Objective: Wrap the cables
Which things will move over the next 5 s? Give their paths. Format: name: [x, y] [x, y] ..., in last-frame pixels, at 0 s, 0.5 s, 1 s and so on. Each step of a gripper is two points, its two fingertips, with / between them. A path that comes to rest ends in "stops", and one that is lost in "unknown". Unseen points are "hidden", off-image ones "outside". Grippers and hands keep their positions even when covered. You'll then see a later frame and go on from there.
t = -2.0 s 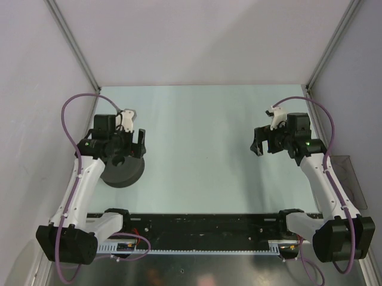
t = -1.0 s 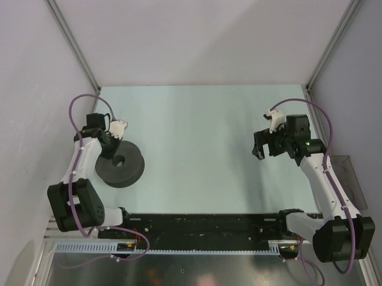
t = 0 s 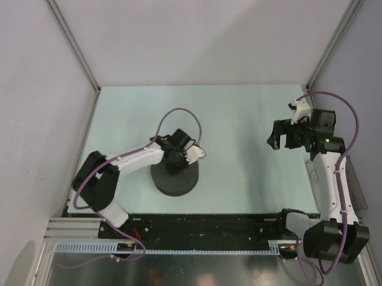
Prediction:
dark grey spool: [175, 173] [200, 167] stops
thin dark cable: [329, 175] [329, 175] [329, 175] [329, 175] [329, 175] [329, 175] [329, 175] [329, 175] [328, 159] [262, 60] [250, 85]
robot's left gripper: [176, 173]/[176, 173] [204, 165]/[204, 165] [179, 123]/[192, 140] [172, 133]/[186, 149] [174, 135]/[188, 150] [173, 134]/[187, 149] [170, 133]/[186, 148] [165, 126]/[182, 141] [161, 121]/[180, 133] [149, 121]/[166, 127] [152, 128]/[167, 136]
robot's right gripper: [268, 141]/[287, 138] [274, 142]/[294, 140] [298, 149]/[320, 146] [336, 175]/[351, 171] [340, 183]/[348, 183] [329, 191]/[341, 192] [333, 190]/[341, 192] [333, 190]/[333, 190] [341, 125]/[341, 125] [277, 41]/[277, 41] [239, 109]/[239, 109]

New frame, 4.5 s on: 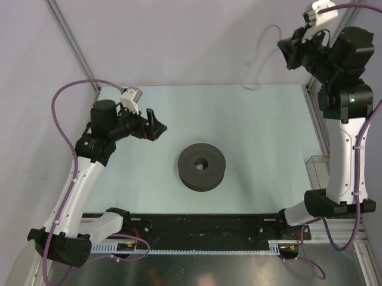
thin dark cable: [261, 58] [249, 86] [238, 114] [231, 132] [234, 128] [233, 129] [232, 132] [230, 135] [231, 135] stops
robot's left gripper: [149, 121]/[167, 127] [152, 127]/[167, 135] [155, 137]/[168, 145] [174, 123]/[183, 130] [193, 122]/[201, 130] [197, 124]/[206, 131] [198, 124]/[206, 130] [197, 123]/[206, 130] [195, 122]/[204, 129] [191, 114]/[200, 124] [201, 118]/[206, 128]
robot's right gripper: [280, 42]/[280, 42] [239, 104]/[239, 104] [249, 129]/[249, 129] [248, 115]/[248, 115] [252, 110]/[252, 110] [248, 112]/[255, 110] [248, 128]/[259, 126] [245, 140]/[255, 136] [254, 139]/[254, 139] [256, 137]/[256, 137] [260, 135]/[260, 135]

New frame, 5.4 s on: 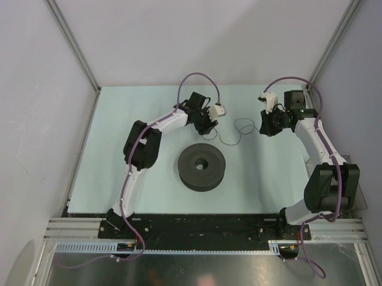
thin dark cable: [234, 133] [233, 124] [222, 108] [151, 132] [166, 128] [182, 132] [192, 139] [191, 136] [204, 121] [203, 119] [199, 121]
robot's left gripper: [207, 126]/[210, 133] [190, 117]/[190, 117] [140, 109]/[140, 109] [120, 119]/[120, 119] [152, 111]/[152, 111] [186, 117]/[186, 117] [196, 121]/[196, 121] [190, 107]/[196, 109] [170, 100]/[179, 102] [201, 96]/[208, 115] [207, 98]/[210, 109]
robot's right gripper: [260, 132]/[260, 132] [291, 116]/[291, 116] [328, 105]/[328, 105] [336, 106]/[336, 106] [269, 118]/[288, 108] [201, 142]/[208, 122] [196, 146]/[200, 128] [199, 129]/[199, 129] [222, 77]/[222, 77] [212, 83]/[212, 83] [204, 85]/[204, 85]

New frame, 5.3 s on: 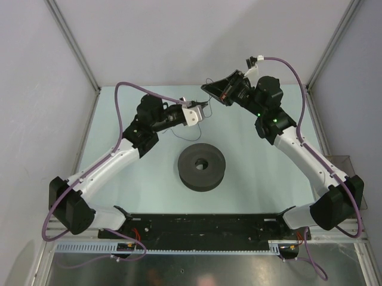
thin dark cable: [198, 122] [192, 122] [190, 122] [189, 123] [188, 124] [188, 124] [187, 123] [198, 115] [225, 100] [234, 92] [235, 94]
robot's left gripper: [208, 103]/[208, 104] [197, 92]/[197, 92] [187, 93]/[187, 93] [184, 100]/[184, 100] [181, 99]/[181, 99] [182, 97]/[182, 97] [181, 96]/[181, 96] [160, 103]/[160, 103] [124, 132]/[124, 132] [112, 147]/[112, 147] [110, 146]/[110, 146]
robot's right gripper: [203, 86]/[203, 87] [212, 95]/[224, 93] [177, 143]/[181, 132] [168, 139]/[174, 129] [164, 138]/[171, 129] [168, 137]/[174, 130] [176, 136]/[176, 136] [222, 63]/[222, 63] [314, 40]/[314, 40] [351, 38]/[351, 38] [348, 44]/[348, 44]

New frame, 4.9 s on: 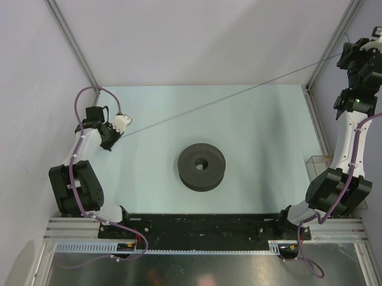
thin dark cable: [236, 94] [233, 94] [231, 95] [232, 96] [234, 114] [233, 128] [234, 133] [236, 135] [237, 136] [237, 136] [239, 134]
robot's left gripper: [110, 147]/[110, 147] [109, 144]/[109, 144] [108, 144]/[108, 144] [108, 143]/[108, 143] [121, 121]/[121, 121] [188, 105]/[188, 105] [204, 110]/[204, 110] [209, 118]/[209, 118] [209, 123]/[209, 123] [210, 123]/[210, 123] [207, 119]/[210, 128]
robot's right gripper: [349, 43]/[349, 43] [345, 47]/[345, 47] [343, 48]/[343, 48] [347, 52]/[347, 52] [332, 59]/[332, 59] [277, 99]/[293, 97] [242, 107]/[250, 94] [211, 121]/[213, 111] [211, 117]/[211, 115] [210, 117]/[210, 114] [212, 113]/[212, 113]

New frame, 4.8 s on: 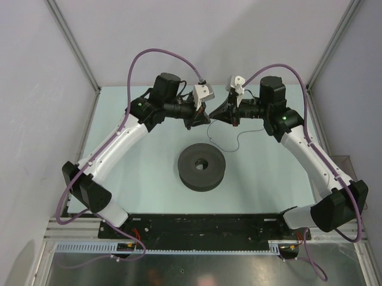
dark grey spool: [202, 167] [202, 167] [202, 167] [203, 167] [202, 163] [194, 163] [189, 164] [186, 164] [183, 165] stops
thin dark cable: [237, 136] [243, 129] [250, 124] [257, 123] [252, 127] [247, 134] [242, 135] [238, 136] [237, 137] stops
robot's left gripper: [211, 122]/[211, 122] [169, 128]/[178, 134] [176, 155]/[184, 154] [192, 162]/[192, 162] [194, 159]/[194, 159] [187, 168]/[187, 170] [181, 154]/[185, 172] [175, 140]/[181, 154] [173, 150]/[177, 163] [178, 153]/[180, 162] [179, 153]/[182, 161]
robot's right gripper: [210, 115]/[210, 115] [237, 108]/[237, 108] [263, 107]/[263, 107] [264, 109]/[264, 109] [242, 120]/[242, 120] [219, 144]/[219, 144] [209, 140]/[209, 140] [203, 135]/[203, 135] [192, 148]/[192, 148] [185, 152]/[185, 152] [185, 153]/[185, 153]

